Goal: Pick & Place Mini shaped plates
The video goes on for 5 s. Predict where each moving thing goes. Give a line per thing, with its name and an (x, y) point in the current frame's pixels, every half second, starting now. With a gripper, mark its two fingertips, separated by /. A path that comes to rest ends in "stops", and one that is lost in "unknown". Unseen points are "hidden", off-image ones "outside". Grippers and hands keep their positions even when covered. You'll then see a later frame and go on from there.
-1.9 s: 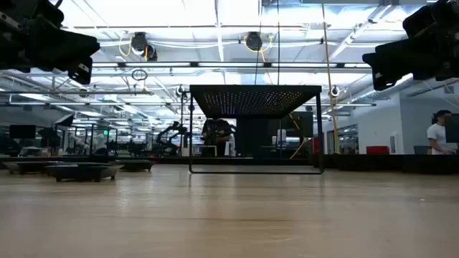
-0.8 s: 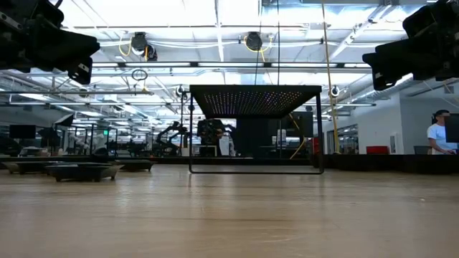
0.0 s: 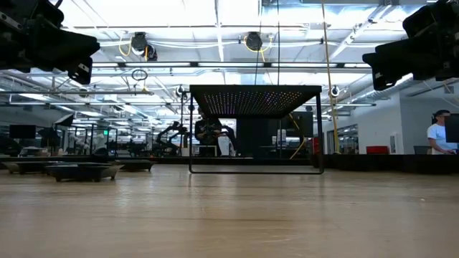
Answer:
robot's right gripper: (376, 59)/(367, 66) (376, 59)/(367, 66) (376, 59)/(367, 66) (374, 35)/(365, 45) (369, 16)/(362, 28) (351, 59)/(352, 66) (346, 74)/(361, 80) (383, 110)/(403, 106) (391, 138)/(412, 133) (390, 148)/(412, 146) (388, 148)/(405, 146)

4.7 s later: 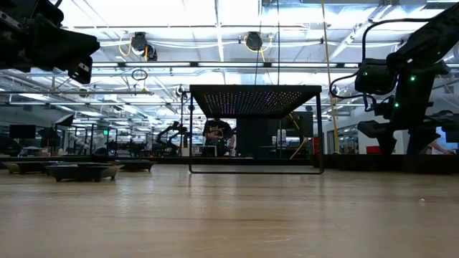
small black dish: (376, 161) (377, 161) (377, 161) (361, 141) (345, 122) (319, 93) (285, 59) hidden hidden hidden hidden
robot's right gripper: (386, 148)/(407, 146) (391, 147)/(402, 146) (394, 146)/(395, 146) (382, 136)/(382, 136) (369, 113)/(369, 113) (332, 71)/(332, 71) (291, 60)/(291, 60) (276, 88)/(276, 88) (281, 93)/(281, 93) (280, 89)/(283, 90) (307, 81)/(313, 82)

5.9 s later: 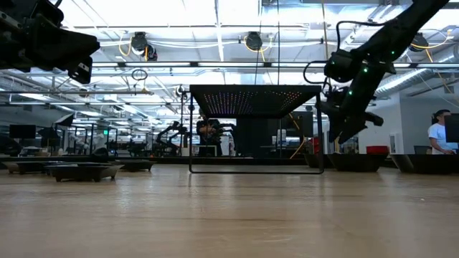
small black dish: (323, 161) (323, 161) (323, 161) (323, 161) (323, 161) (323, 161) (323, 161) (320, 160) (311, 145) (298, 118) (279, 75)
robot's right gripper: (334, 134)/(342, 135) (339, 141)/(347, 142) (338, 143)/(346, 144) (337, 149)/(345, 150) (336, 149)/(344, 150) (339, 149)/(342, 149) (340, 149)/(340, 149) (340, 149)/(340, 149) (328, 134)/(328, 134) (315, 110)/(315, 110) (297, 77)/(297, 77)

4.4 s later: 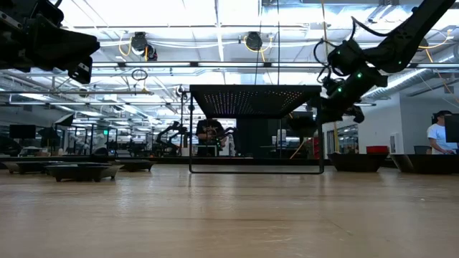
small black dish: (302, 126) (283, 84) (270, 61) (268, 69) (266, 81) (267, 89) (267, 90) (266, 89) (265, 88) hidden hidden
robot's right gripper: (319, 116)/(319, 116) (300, 85)/(300, 85) (273, 50)/(273, 50) (281, 63)/(281, 63) (282, 78)/(282, 78) (284, 86)/(284, 86) (284, 86)/(284, 86) (284, 86)/(284, 86) (281, 82)/(283, 84) (268, 56)/(271, 64) (301, 30)/(305, 42)

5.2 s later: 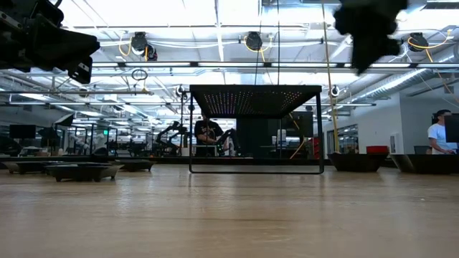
small black faceted dish: (426, 164) (426, 164) (426, 164) (426, 164) (421, 164) (405, 162) (394, 158) (372, 140) (343, 109) (315, 61) (284, 47)
small black faceted dish: (357, 163) (357, 163) (357, 163) (357, 163) (356, 163) (350, 163) (346, 163) (341, 163) stops
robot's right gripper: (350, 63)/(356, 69) (379, 102)/(387, 104) (402, 132)/(410, 132) (399, 145)/(408, 146) (397, 147)/(404, 148) (400, 147)/(401, 147) (394, 138)/(394, 138) (370, 114)/(370, 115) (351, 92)/(351, 92) (323, 50)/(323, 50) (287, 37)/(287, 37)

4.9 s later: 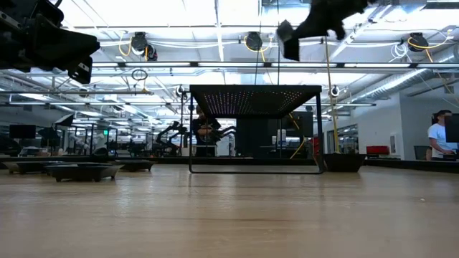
small black faceted dish: (288, 41) (266, 71) (263, 79) (267, 83) hidden hidden hidden hidden hidden hidden hidden
robot's right gripper: (296, 34)/(296, 34) (266, 61)/(266, 61) (272, 73)/(272, 73) (271, 73)/(272, 73) (271, 73)/(273, 73) (285, 76)/(289, 77) (332, 91)/(337, 90) (347, 123)/(355, 123) (346, 141)/(355, 142) (344, 148)/(353, 149) (343, 148)/(352, 149)

